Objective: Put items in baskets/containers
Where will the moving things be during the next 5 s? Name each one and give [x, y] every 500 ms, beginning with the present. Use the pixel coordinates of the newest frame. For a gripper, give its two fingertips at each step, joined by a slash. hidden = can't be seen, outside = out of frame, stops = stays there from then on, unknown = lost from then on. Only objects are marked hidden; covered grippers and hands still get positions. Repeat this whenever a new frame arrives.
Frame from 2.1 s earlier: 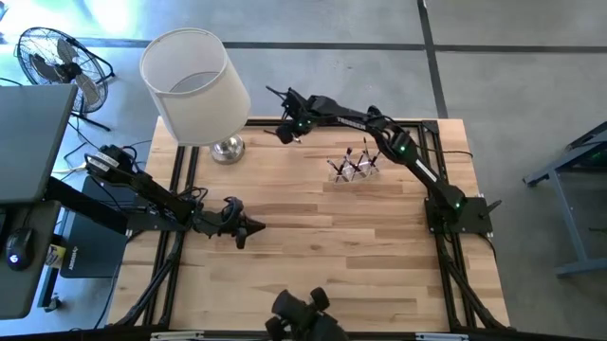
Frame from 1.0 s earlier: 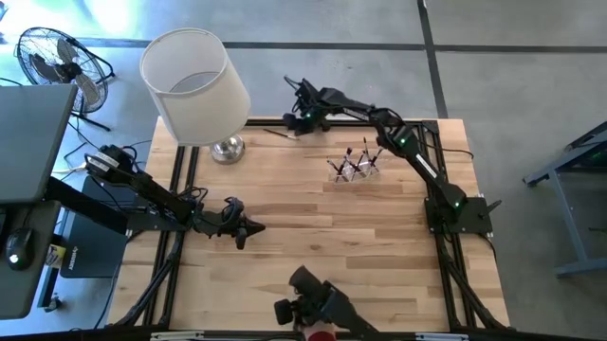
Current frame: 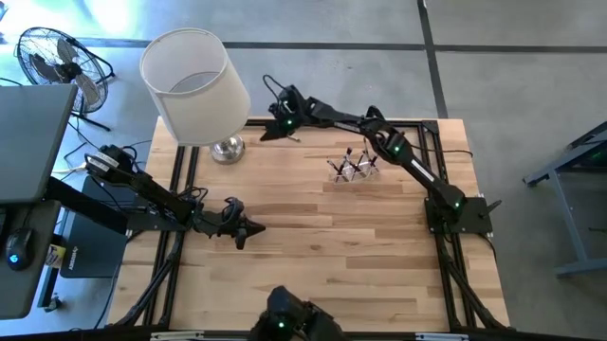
thin black makeup brush: [282, 135] [282, 135] [281, 137] [281, 139] [281, 139] [281, 140] [281, 140] [281, 140] [281, 140] [276, 148] [271, 155]
robot's right gripper: [262, 140]/[262, 140] [258, 132]/[258, 132] [258, 135]/[258, 135] [255, 148]/[255, 148] [264, 134]/[264, 134] [263, 138]/[263, 138] [262, 150]/[262, 150] [251, 119]/[251, 119] [256, 113]/[256, 113] [257, 123]/[257, 123] [244, 155]/[244, 155]

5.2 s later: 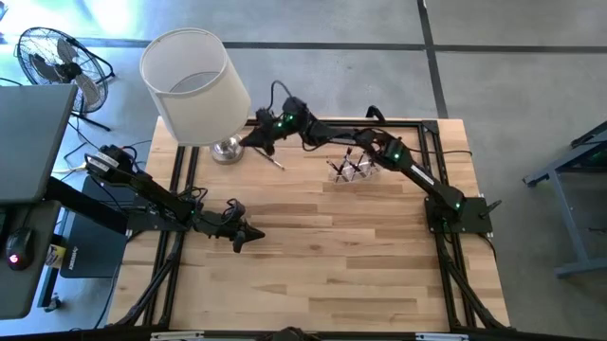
thin black makeup brush: [269, 158] [267, 160] [267, 160] [267, 160] [267, 160] [279, 181] [300, 202] [320, 206] [341, 199] [335, 192] [330, 192]
robot's left gripper: [265, 236]/[265, 236] [264, 238]/[264, 238] [265, 236]/[265, 236] [264, 236]/[264, 236] [263, 237]/[263, 237] [267, 238]/[267, 238] [273, 236]/[273, 236] [280, 233]/[280, 233] [303, 202]/[303, 203] [316, 194]/[314, 203] [318, 186]/[316, 193]
robot's right gripper: [241, 144]/[241, 144] [296, 146]/[296, 146] [288, 162]/[289, 161] [276, 174]/[280, 168] [281, 181]/[282, 179] [298, 196]/[298, 196] [312, 213]/[312, 213] [344, 218]/[344, 218] [364, 215]/[364, 215] [356, 212]/[356, 212] [348, 212]/[348, 212]

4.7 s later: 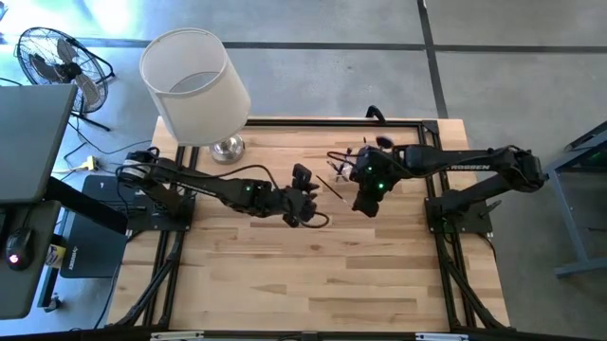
thin black makeup brush: [332, 189] [329, 193] [326, 197] [323, 199] [321, 196] [337, 176] [348, 154] [349, 154] [347, 164] [346, 184] [345, 197]
robot's left gripper: [319, 186]/[317, 194] [319, 189]/[316, 196] [321, 187]/[317, 193] [320, 188]/[319, 189] [314, 190]/[314, 190] [336, 186]/[336, 187] [353, 158]/[353, 158] [350, 156]/[351, 157] [350, 154]/[351, 156] [354, 159]/[354, 159] [348, 189]/[348, 190]
robot's right gripper: [353, 211]/[353, 211] [344, 215]/[344, 215] [341, 217]/[341, 217] [340, 216]/[340, 216] [343, 209]/[344, 208] [361, 206]/[364, 202] [356, 216]/[357, 213] [358, 220]/[358, 217] [357, 216]/[357, 213] [357, 216]/[357, 213] [364, 218]/[364, 218]

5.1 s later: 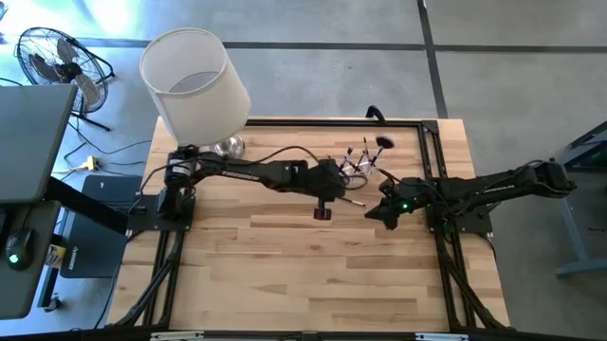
thin black makeup brush: [345, 197] [345, 197] [345, 197] [345, 197] [345, 197] [345, 197] [346, 203] [335, 209] [317, 205] [311, 200] [311, 200]
robot's left gripper: [341, 192]/[341, 192] [337, 198]/[335, 203] [343, 195]/[341, 205] [321, 205]/[320, 213] [300, 217]/[300, 222] [303, 214]/[303, 219] [304, 210]/[304, 216] [306, 201]/[306, 212] [308, 193]/[306, 207] [305, 195]/[302, 207] [305, 204]/[305, 205]
robot's right gripper: [364, 217]/[365, 217] [364, 212]/[364, 212] [373, 209]/[373, 209] [381, 212]/[381, 212] [370, 213]/[374, 207] [366, 208]/[369, 202] [365, 210]/[365, 209] [354, 216]/[354, 216] [332, 214]/[332, 214] [326, 205]/[326, 205] [327, 207]/[327, 207]

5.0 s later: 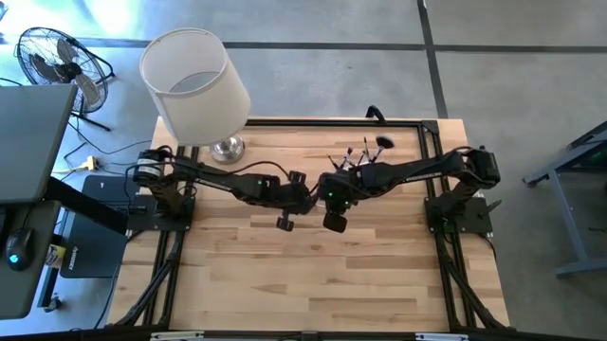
thin black makeup brush: [311, 200] [313, 200] [308, 199] [321, 194] [328, 191] [328, 191] [335, 182] [342, 173] [346, 166] [343, 168] [339, 171]
robot's left gripper: [306, 204]/[305, 205] [302, 209]/[302, 209] [303, 210]/[303, 210] [319, 200]/[319, 200] [328, 197]/[328, 197] [329, 195]/[329, 195] [328, 194]/[328, 195] [326, 190]/[327, 197] [319, 188]/[320, 195] stops
robot's right gripper: [328, 207]/[328, 207] [325, 199]/[325, 199] [350, 192]/[350, 192] [347, 210]/[347, 210] [335, 192]/[336, 187] [328, 184]/[331, 178] [322, 182]/[323, 181] [328, 179]/[328, 178] [343, 153]/[343, 153] [335, 156]/[335, 156] [335, 156]/[339, 150]

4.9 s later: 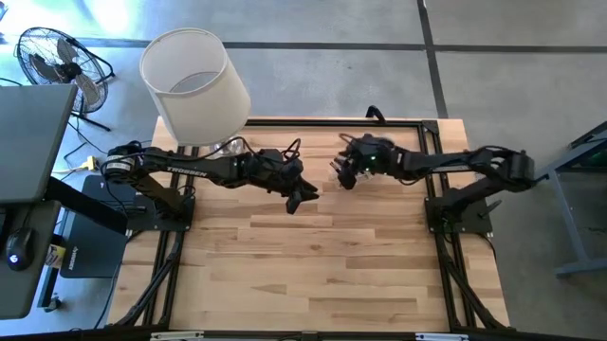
robot's left gripper: [317, 191]/[319, 197] [296, 172]/[298, 177] [266, 188]/[266, 188] [245, 190]/[245, 190] [241, 199]/[241, 199] stops
robot's right gripper: [333, 161]/[337, 155] [351, 164]/[352, 161] [337, 201]/[337, 200] [337, 197]/[337, 197] [339, 203]/[339, 203] [367, 213]/[367, 213] [385, 206]/[385, 206] [381, 194]/[381, 194] stops

